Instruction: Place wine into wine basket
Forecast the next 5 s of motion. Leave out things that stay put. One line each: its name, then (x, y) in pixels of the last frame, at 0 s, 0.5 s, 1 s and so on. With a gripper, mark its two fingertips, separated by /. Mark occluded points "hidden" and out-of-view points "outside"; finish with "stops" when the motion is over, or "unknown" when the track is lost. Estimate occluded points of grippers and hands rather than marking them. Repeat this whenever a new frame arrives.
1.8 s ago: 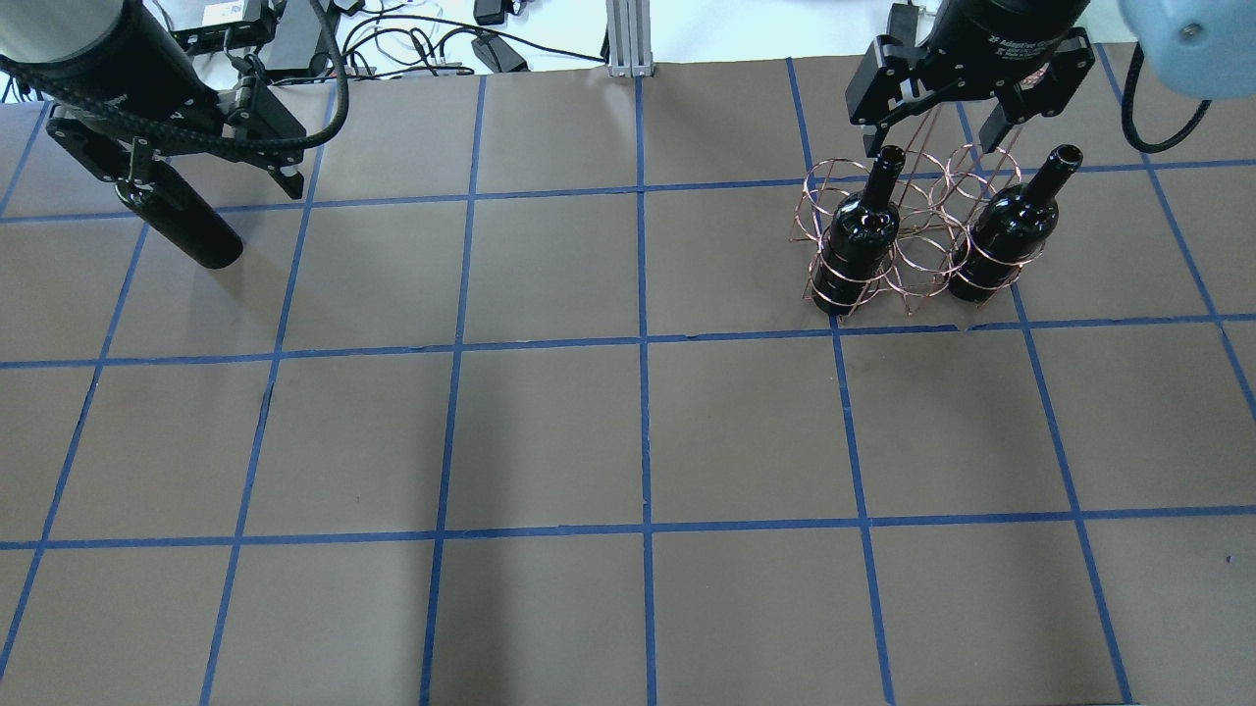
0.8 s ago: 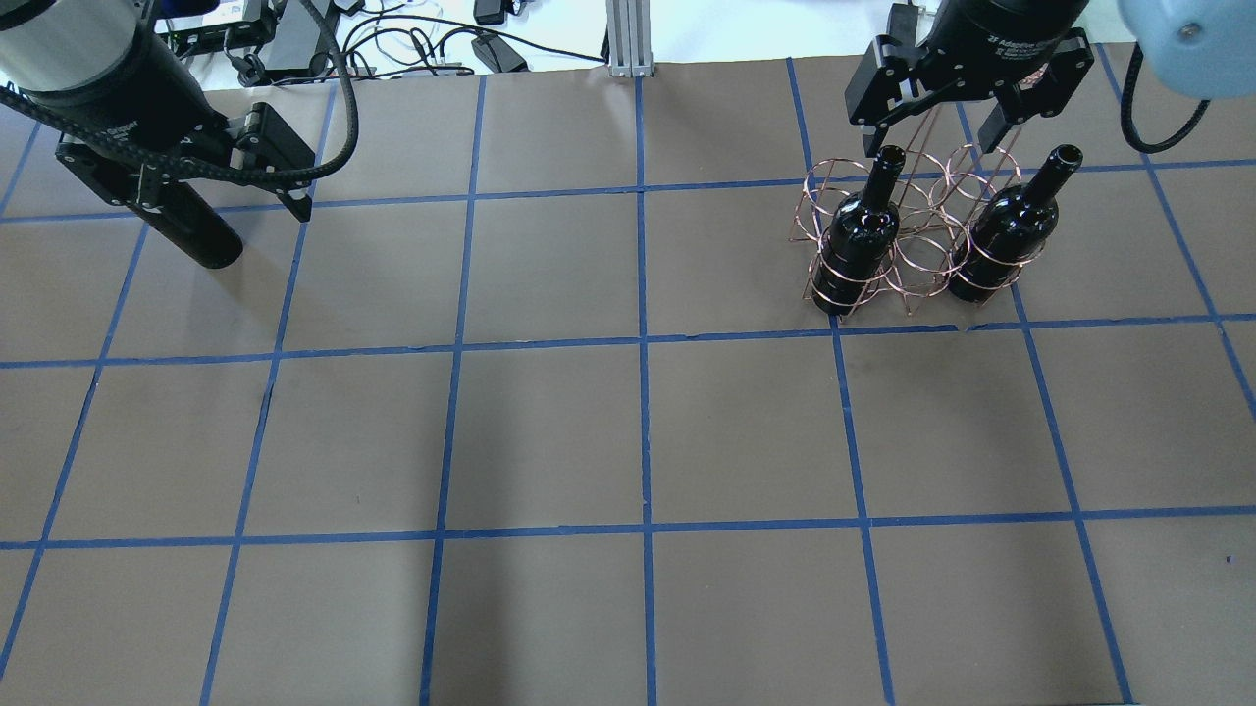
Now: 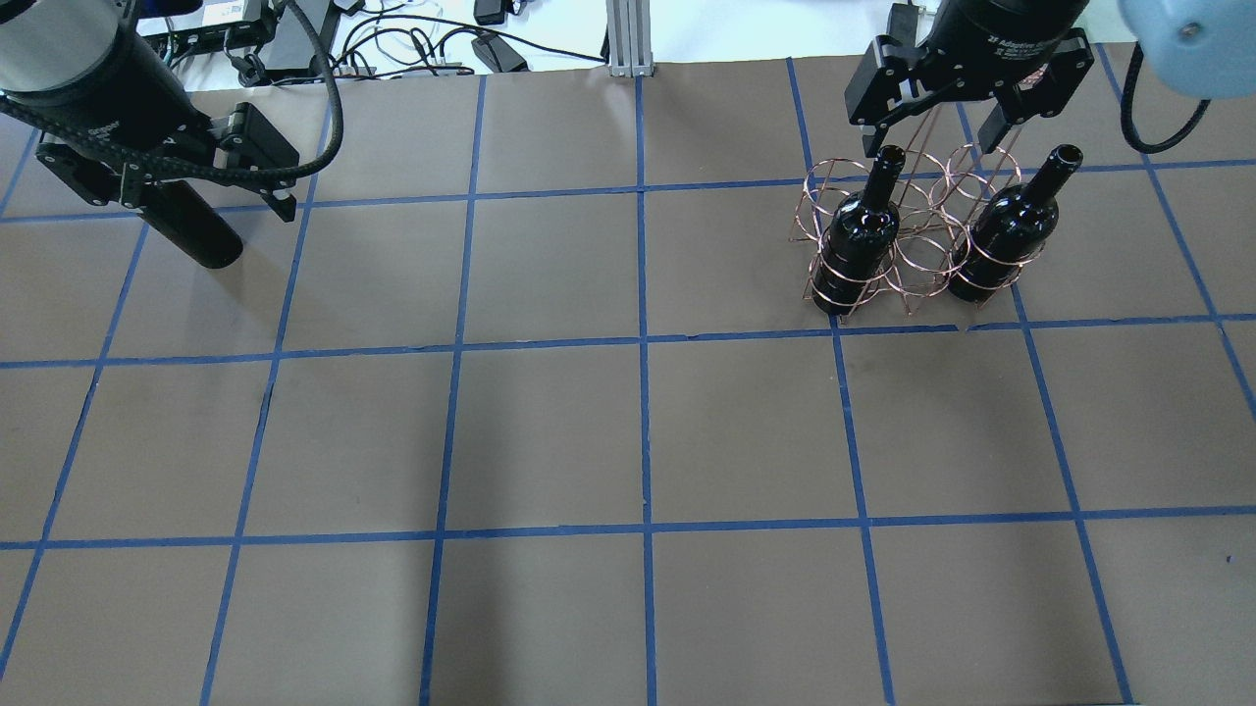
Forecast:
dark wine bottle: (171, 204) (171, 204) (171, 204) (171, 204) (171, 204) (171, 204) (170, 205) (169, 205) (167, 205) (212, 182) (311, 199)
robot's left gripper: (165, 217)/(270, 205) (77, 183)/(174, 172) (20, 153)/(107, 150) (46, 140)/(123, 143) (54, 139)/(127, 144) (70, 144)/(128, 148) (73, 144)/(131, 148) (90, 150)/(132, 152) (99, 154)/(123, 155) (135, 117)/(162, 117) (273, 129)/(302, 125)

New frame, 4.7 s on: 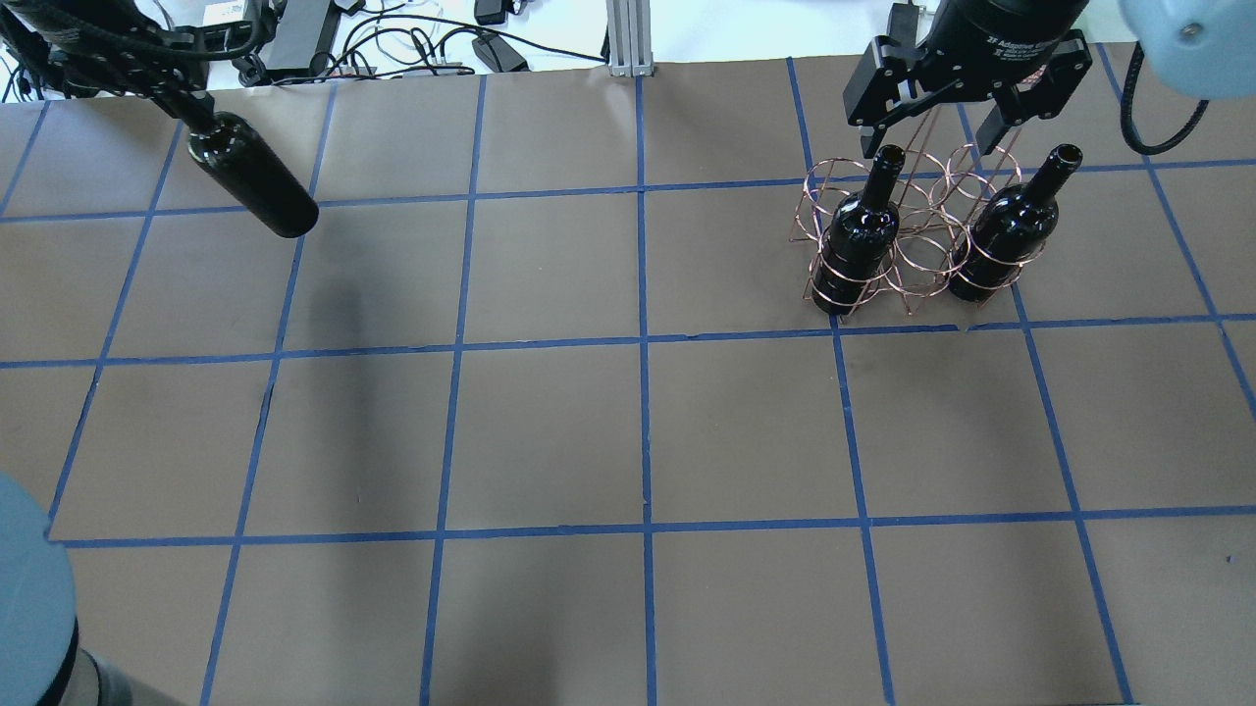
dark wine bottle: (245, 167) (367, 227) (488, 287) (547, 320) (541, 325) (540, 341) stops
robot's left gripper: (189, 110)/(217, 108) (356, 160)/(385, 155) (493, 241)/(522, 237) (510, 269)/(539, 266) (506, 274)/(535, 272) (506, 290)/(535, 288) (498, 287)/(538, 285) (448, 239)/(538, 229) (352, 176)/(443, 154) (212, 161)/(306, 136) (116, 165)/(216, 141)
robot's right gripper: (870, 150)/(978, 147) (870, 151)/(977, 147) (869, 154)/(976, 151) (869, 155)/(976, 151) (869, 155)/(977, 152) (873, 158)/(981, 153) (878, 157)/(986, 151) (872, 158)/(978, 151) (854, 164)/(959, 157) (724, 172)/(828, 175) (593, 197)/(694, 205)

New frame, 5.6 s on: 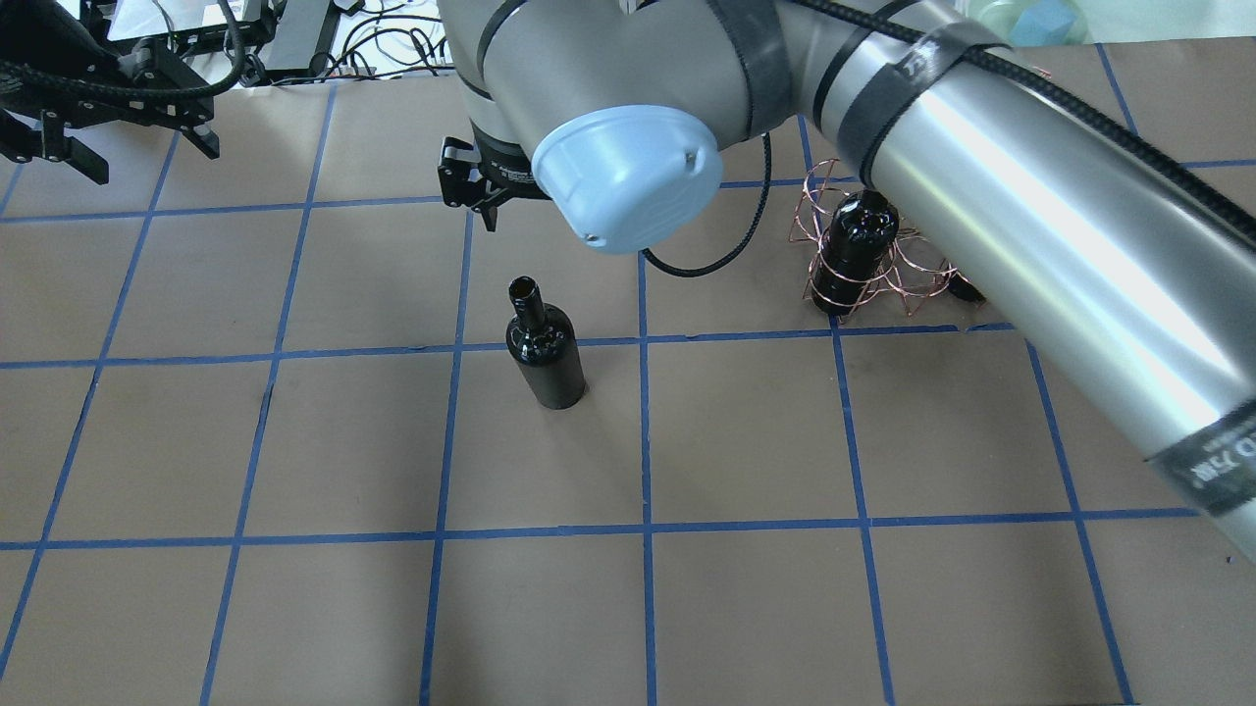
dark wine bottle: (544, 347) (544, 347) (544, 347) (544, 347) (540, 349) (546, 341) (665, 319) (865, 290) (962, 258) (982, 193) (972, 173)
robot's left gripper: (108, 175)/(210, 151) (110, 177)/(213, 154) (112, 178)/(215, 156) (115, 179)/(218, 157) (113, 180)/(216, 157) (115, 181)/(218, 158) (117, 183)/(220, 160) (134, 182)/(235, 159) (146, 182)/(246, 160) (159, 184)/(261, 165) (206, 192)/(308, 179)
robot's right gripper: (492, 230)/(586, 238) (496, 253)/(579, 257) (504, 280)/(572, 282) (515, 295)/(555, 296) (517, 299)/(546, 300) (525, 287)/(555, 289) (665, 246)/(698, 246) (894, 213)/(929, 209) (1013, 162)/(1049, 157) (1008, 99)/(1042, 94) (998, 89)/(1030, 84)

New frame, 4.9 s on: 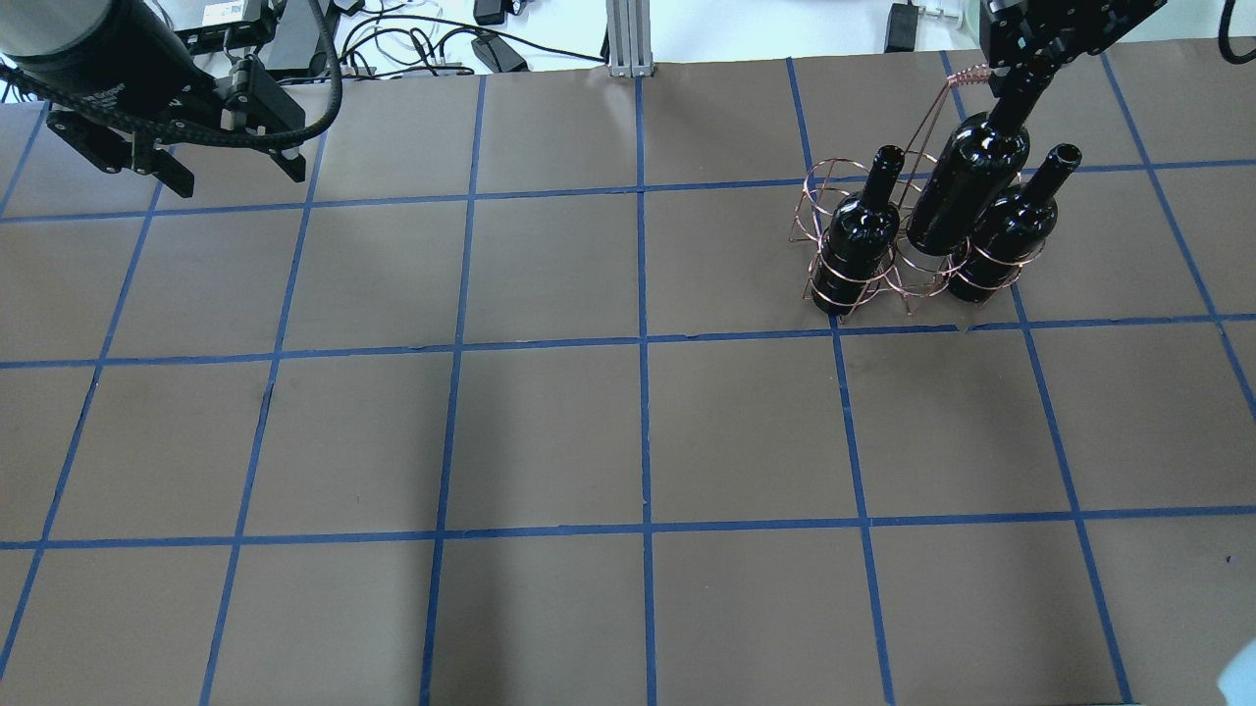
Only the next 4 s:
dark wine bottle: (973, 173) (968, 179) (958, 194) (944, 219) (940, 232) stops
robot's left gripper: (192, 187)/(295, 172) (225, 199)/(328, 188) (229, 199)/(330, 188) (229, 200)/(331, 189) (229, 200)/(331, 189) (229, 203)/(331, 193) (228, 210)/(331, 200) stops
robot's right gripper: (999, 88)/(1032, 83) (993, 96)/(1025, 92) (976, 113)/(1006, 109) (964, 131)/(993, 127) (948, 128)/(1009, 119) (961, 109)/(1061, 97) (922, 157)/(1037, 155) (863, 205)/(978, 205) (853, 181)/(965, 181)

